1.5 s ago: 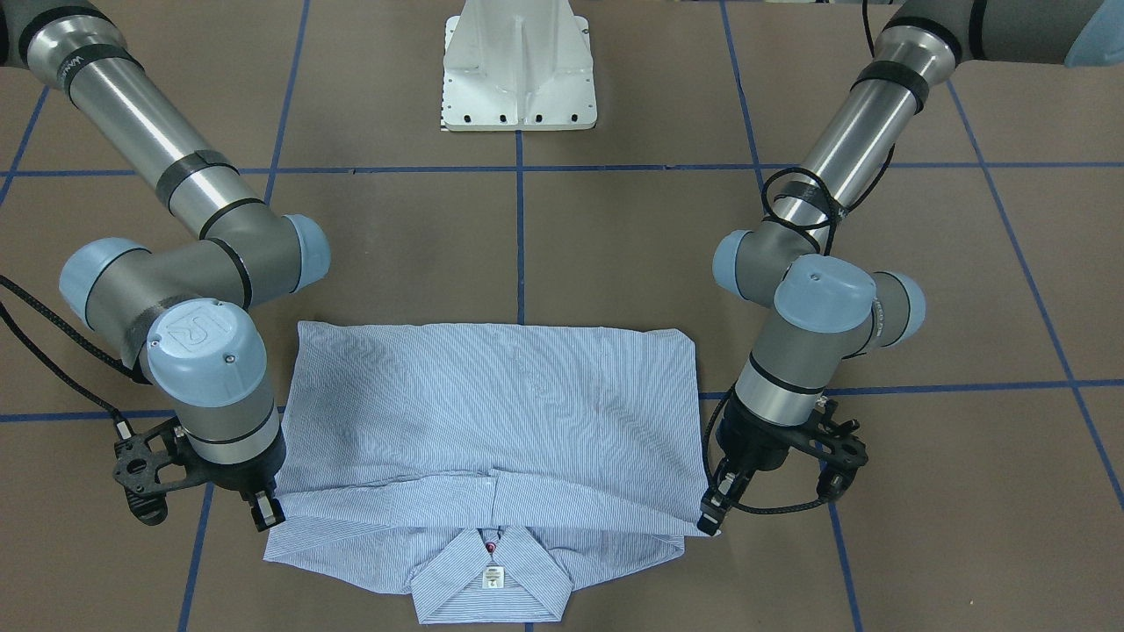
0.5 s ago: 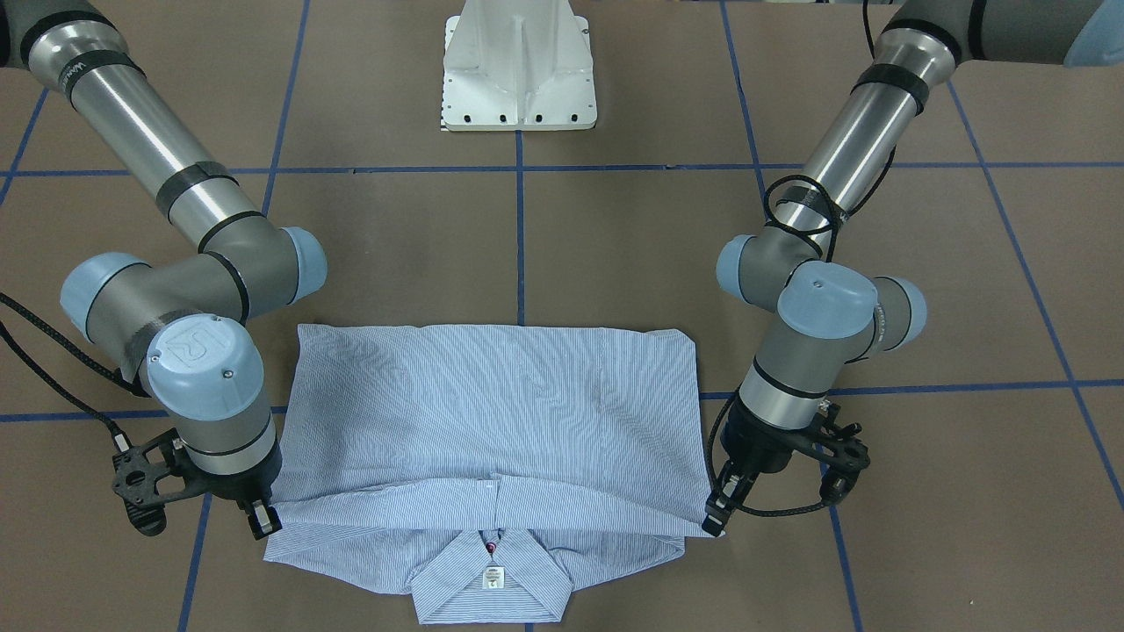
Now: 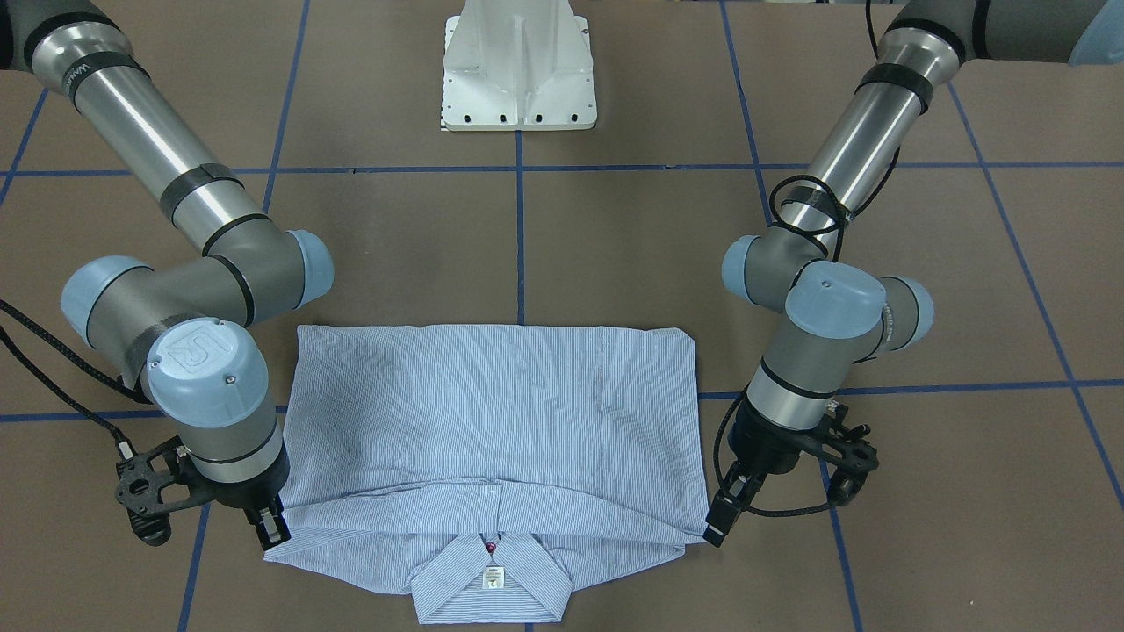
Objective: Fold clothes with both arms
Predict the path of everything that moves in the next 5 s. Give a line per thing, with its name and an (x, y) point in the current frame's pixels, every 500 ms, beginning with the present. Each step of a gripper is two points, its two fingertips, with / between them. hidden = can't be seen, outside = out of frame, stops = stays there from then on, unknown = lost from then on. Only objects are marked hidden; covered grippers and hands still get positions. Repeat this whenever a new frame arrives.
light blue striped shirt: (490, 456) (490, 456) (490, 456) (490, 456) (490, 456) (474, 409) (456, 355) (438, 301) (433, 275) stops
robot's left gripper: (724, 525)/(713, 539) (744, 527)/(726, 554) (747, 522)/(729, 549) (750, 521)/(731, 547) (759, 520)/(742, 546) (767, 517)/(748, 542) (753, 509)/(733, 533) (729, 475)/(708, 495) (707, 406)/(686, 421) (661, 313)/(640, 328) (637, 283)/(615, 298)
robot's right gripper: (275, 533)/(265, 507) (278, 468)/(264, 440) (310, 360)/(292, 333) (322, 339)/(302, 314) (323, 335)/(312, 320) (319, 327)/(318, 327) (337, 267)/(336, 266) (372, 123)/(372, 123) (400, 70)/(391, 61) (408, 126)/(373, 88) (376, 200)/(335, 163)

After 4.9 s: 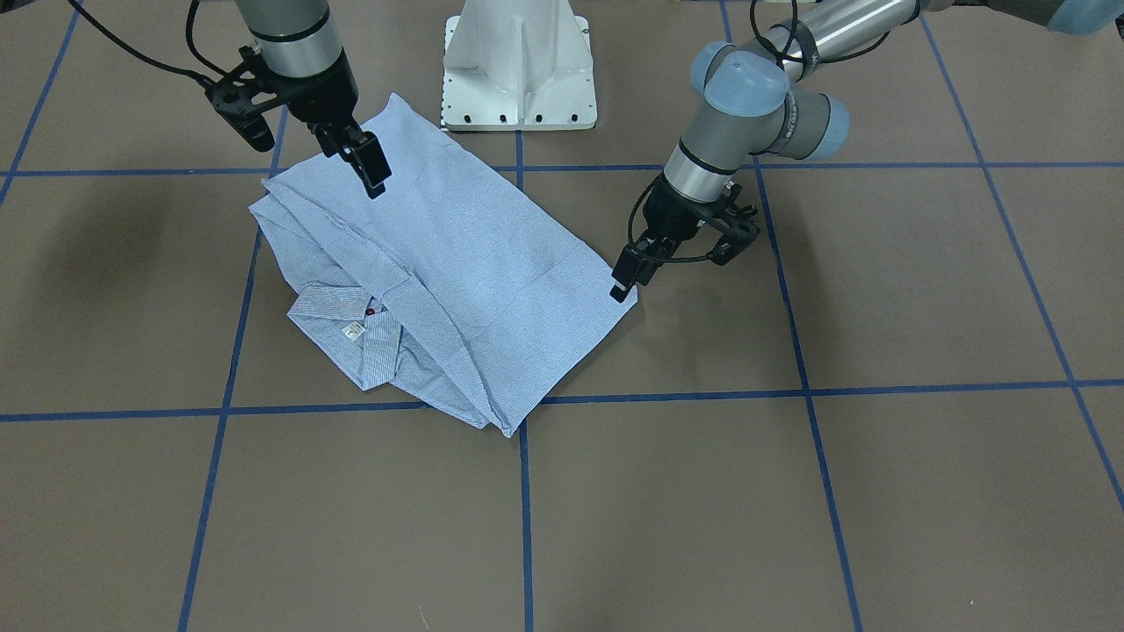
light blue striped shirt: (432, 270) (432, 270) (432, 270) (432, 270) (470, 310) (508, 351) (527, 372) stops
robot's left gripper: (638, 285)/(615, 299) (633, 276)/(610, 290) (625, 275)/(606, 287) (629, 294)/(619, 300) (669, 354)/(668, 355) (683, 466)/(683, 467) (661, 518)/(658, 519) (766, 516)/(727, 534) (811, 430)/(778, 439) (814, 410)/(783, 420) (813, 409)/(782, 419)
robot's right gripper: (377, 194)/(336, 157) (371, 220)/(329, 182) (369, 222)/(328, 184) (368, 226)/(328, 187) (368, 226)/(327, 187) (366, 228)/(326, 190) (387, 245)/(346, 208) (466, 238)/(418, 211) (491, 206)/(436, 192) (476, 194)/(445, 198) (465, 196)/(451, 201)

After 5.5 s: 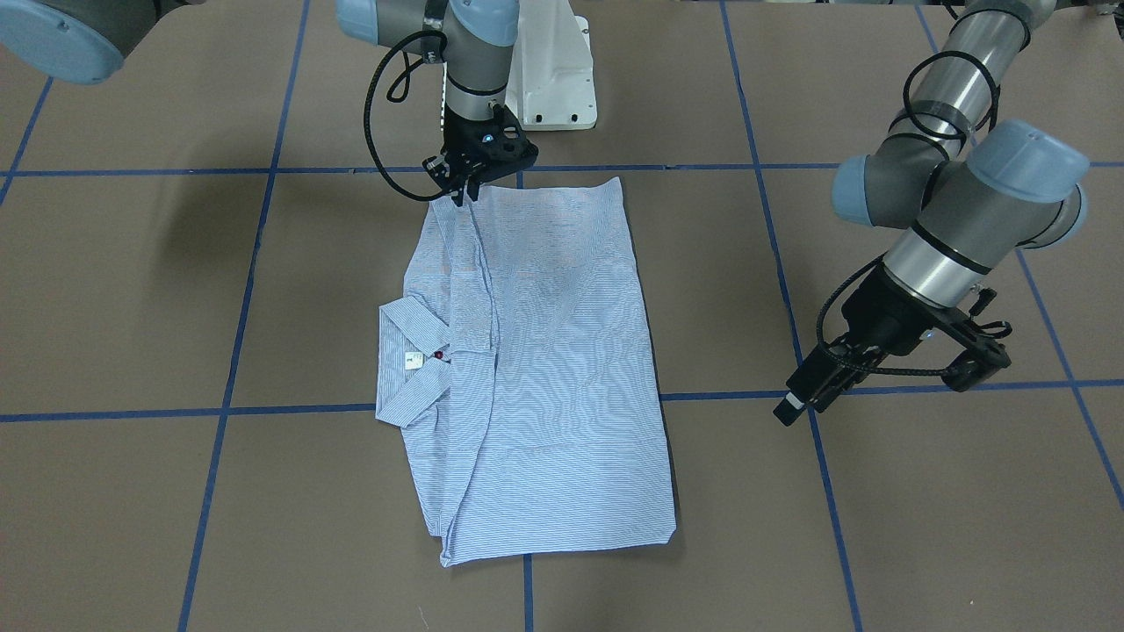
light blue striped shirt: (527, 376) (527, 376) (525, 372) (522, 368) (519, 363) (511, 348) stops
robot's right gripper: (472, 198)/(457, 203) (467, 198)/(458, 201) (467, 195)/(457, 199) (458, 197)/(455, 198) (430, 181)/(430, 182) (433, 177)/(409, 180) (440, 187)/(386, 194) (429, 203)/(375, 210) (396, 211)/(339, 218) (385, 216)/(326, 223) (430, 240)/(372, 249)

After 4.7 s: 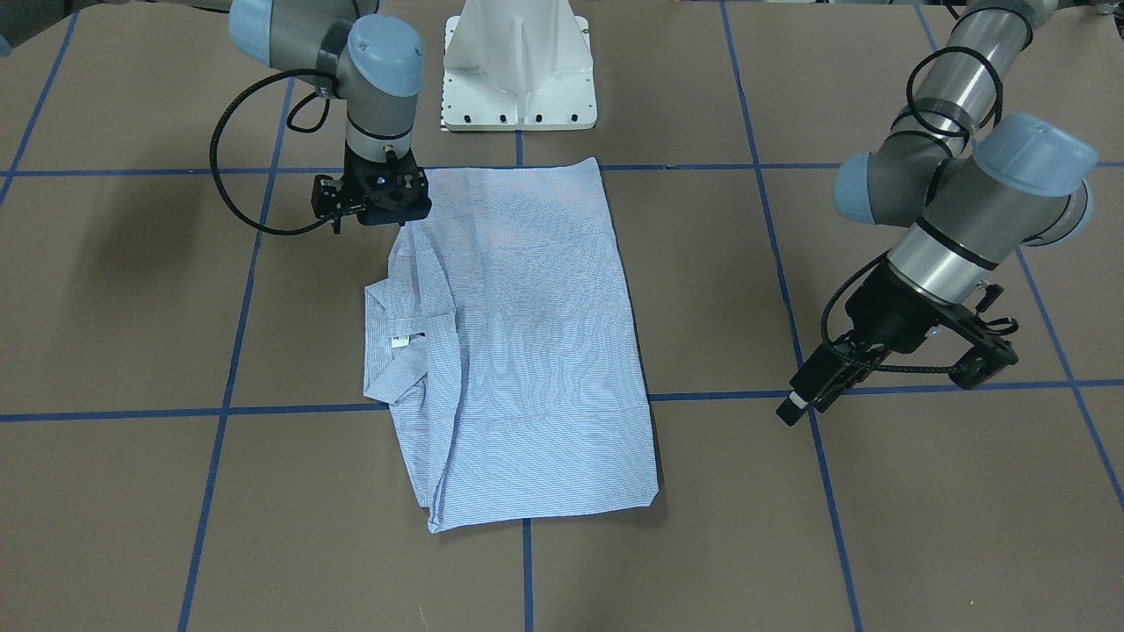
robot's left gripper: (814, 409)/(784, 419) (815, 408)/(785, 419) (815, 408)/(786, 419) (815, 408)/(786, 419) (814, 406)/(784, 416) (812, 393)/(782, 400) (805, 379)/(775, 382) (808, 372)/(778, 374) (808, 369)/(778, 370) stops
robot's right gripper: (397, 222)/(338, 229) (436, 249)/(379, 259) (415, 279)/(356, 288) (363, 299)/(300, 311) (337, 293)/(272, 303) (351, 288)/(284, 290) (373, 337)/(308, 338) (364, 374)/(297, 377) (366, 333)/(301, 328) (399, 265)/(353, 239) (400, 233)/(369, 199)

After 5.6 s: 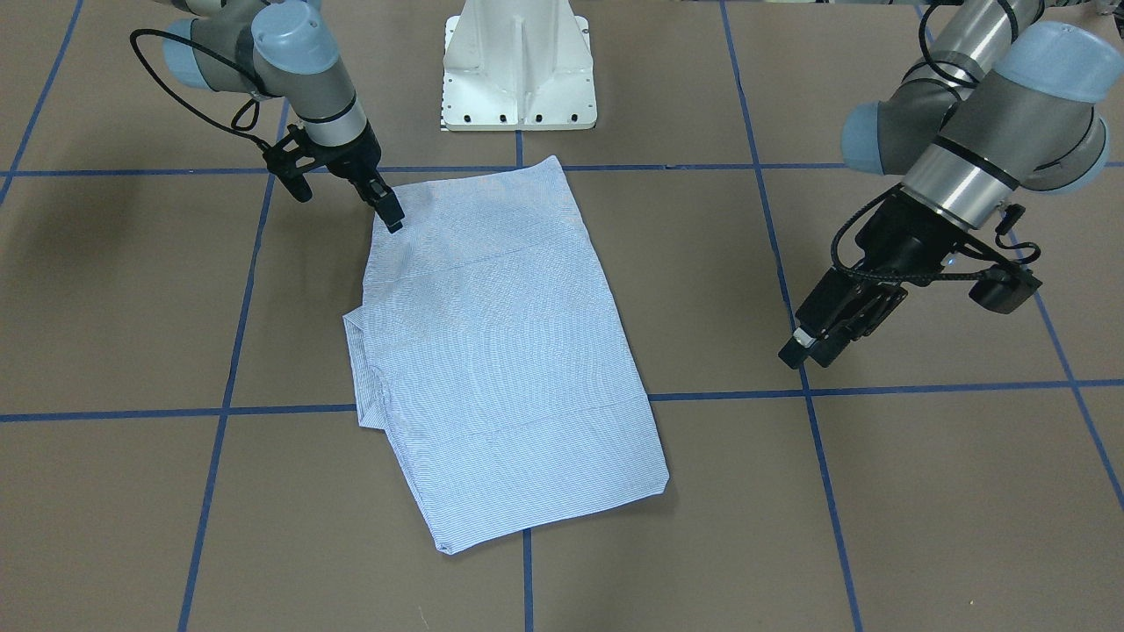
light blue striped shirt: (501, 356) (501, 356) (501, 356) (499, 351) (495, 340) (492, 330) (489, 323) (486, 315) stops
robot's left gripper: (817, 363)/(787, 363) (817, 363)/(787, 362) (818, 360)/(789, 360) (821, 359)/(793, 358) (819, 357)/(791, 356) (764, 290)/(737, 289) (664, 196)/(631, 195) (620, 159)/(591, 163) (603, 144)/(576, 150) (586, 147)/(563, 152) (584, 153)/(567, 157)
robot's right gripper: (396, 229)/(370, 200) (396, 222)/(372, 196) (395, 219)/(378, 201) (390, 210)/(388, 208) (396, 198)/(396, 197) (408, 162)/(407, 161) (413, 147)/(412, 146) stops

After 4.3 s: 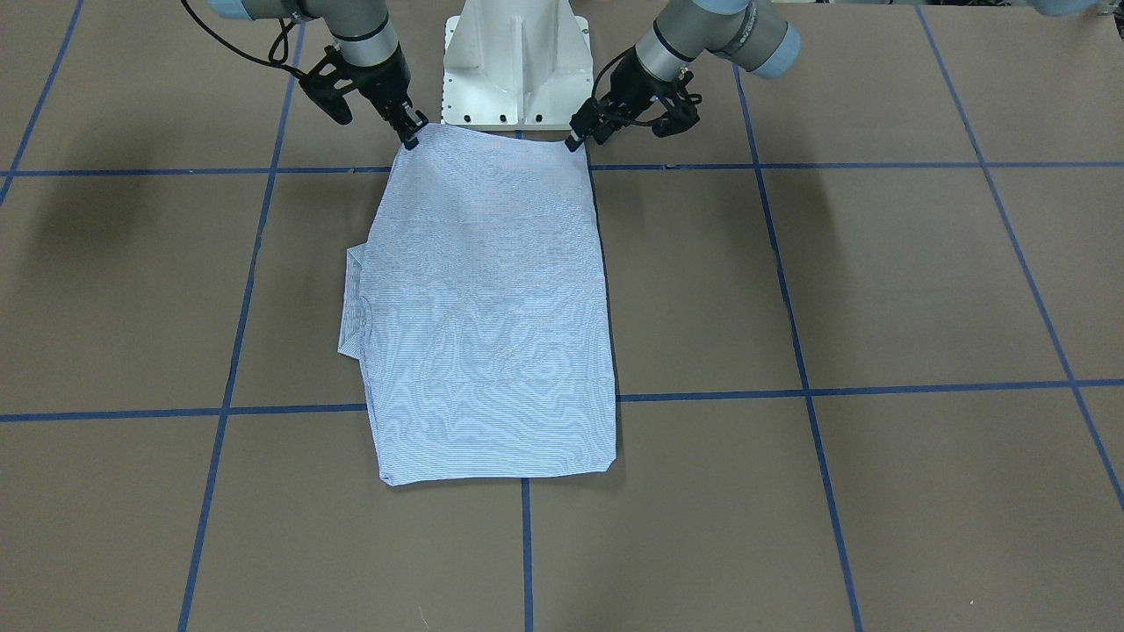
light blue striped shirt: (485, 312) (485, 312) (485, 312) (485, 314) (485, 316) (485, 319) (487, 338) (488, 357) (490, 376) (491, 390) (492, 403)
robot's left gripper: (593, 144)/(567, 150) (585, 150)/(564, 154) (579, 155)/(573, 157) (574, 153)/(574, 153) (565, 140)/(564, 140) (575, 172)/(574, 172) (595, 231)/(595, 231) (599, 299)/(599, 299) (602, 342)/(602, 343) (605, 377)/(605, 377) (606, 405)/(606, 405)
robot's right gripper: (412, 146)/(411, 146) (413, 146)/(412, 146) (412, 147)/(411, 146) (412, 148)/(411, 147) (404, 159)/(403, 158) (373, 187)/(373, 186) (367, 247)/(366, 246) (362, 303)/(361, 301) (371, 363)/(370, 362) (367, 411)/(366, 409) (377, 427)/(376, 425)

